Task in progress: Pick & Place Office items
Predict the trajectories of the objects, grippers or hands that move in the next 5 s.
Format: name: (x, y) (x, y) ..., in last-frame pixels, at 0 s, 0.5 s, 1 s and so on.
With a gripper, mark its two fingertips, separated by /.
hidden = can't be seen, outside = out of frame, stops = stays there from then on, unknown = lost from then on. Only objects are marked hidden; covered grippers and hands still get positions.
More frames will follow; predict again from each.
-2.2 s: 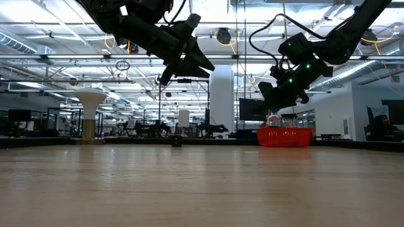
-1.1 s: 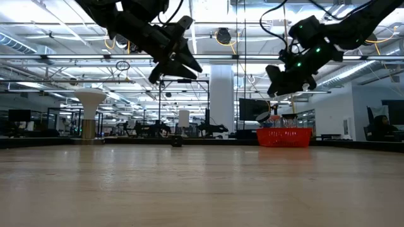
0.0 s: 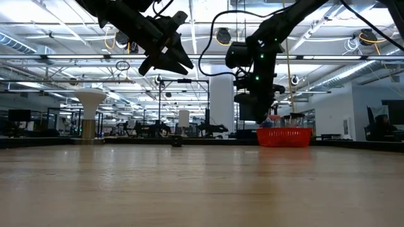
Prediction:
small black container with white label: (177, 141) (177, 141) (177, 141) (177, 141) (177, 141) (176, 141) (175, 140) (177, 132) (179, 119) (163, 131) (168, 143)
robot's left gripper: (188, 72)/(193, 67) (188, 72)/(193, 67) (192, 68)/(196, 62) (184, 81)/(190, 75) (167, 120)/(178, 115) (167, 139)/(186, 134) (171, 142)/(179, 141) (162, 123)/(169, 120) (166, 118)/(170, 116) (149, 125)/(151, 124) (155, 128)/(158, 128)
robot's right gripper: (259, 121)/(260, 121) (261, 109)/(262, 109) (264, 92)/(265, 92) (267, 83)/(269, 83) (278, 63)/(278, 63) (279, 61)/(279, 61) (278, 60)/(278, 60) (280, 54)/(280, 54) stops

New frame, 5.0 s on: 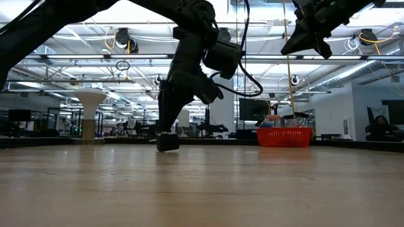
small black container with white label: (168, 143) (165, 143) (169, 144) (177, 143) (179, 143) (179, 143) (197, 117) (227, 74) (226, 78) (227, 75) (286, 70)
robot's left gripper: (155, 128)/(158, 128) (162, 99)/(165, 98) (143, 133)/(144, 133) (203, 100)/(203, 100) (176, 115)/(179, 111) (176, 134)/(176, 133) (179, 140)/(180, 140) (223, 77)/(228, 73) (221, 80)/(226, 77) (222, 78)/(227, 76) (211, 80)/(221, 69)
robot's right gripper: (281, 52)/(281, 52) (281, 52)/(281, 52) (279, 49)/(279, 49) (277, 45)/(277, 45) (276, 45)/(276, 45) (276, 45)/(276, 45) (275, 43)/(275, 43) (269, 57)/(274, 65) (231, 54)/(245, 79) (218, 66)/(228, 86) (236, 63)/(242, 75)

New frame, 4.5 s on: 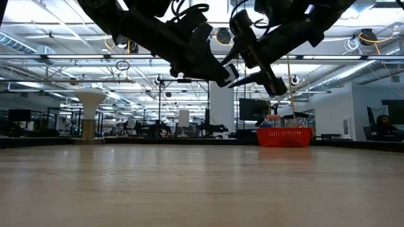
small black container with white label: (227, 75) (286, 70) (322, 67) hidden hidden hidden hidden hidden hidden hidden hidden
robot's left gripper: (222, 78)/(227, 76) (211, 80)/(221, 69) (210, 81)/(215, 74) (207, 85)/(211, 81) (207, 85)/(211, 81) (205, 88)/(209, 84) (205, 88)/(209, 84) (205, 88)/(208, 84) (205, 88)/(208, 84) (205, 72)/(206, 71) (165, 68)/(165, 67)
robot's right gripper: (218, 66)/(228, 86) (236, 63)/(242, 75) (370, 57)/(365, 70) outside outside outside outside outside outside outside (273, 91)/(273, 91)

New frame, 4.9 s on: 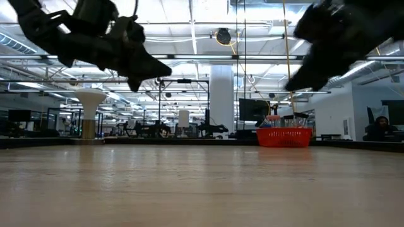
robot's left gripper: (173, 71)/(173, 71) (123, 51)/(123, 51) (109, 54)/(109, 53) (108, 63)/(108, 62) stops
robot's right gripper: (299, 90)/(299, 90) (277, 84)/(277, 84) (300, 78)/(300, 78) (304, 72)/(304, 72) stops

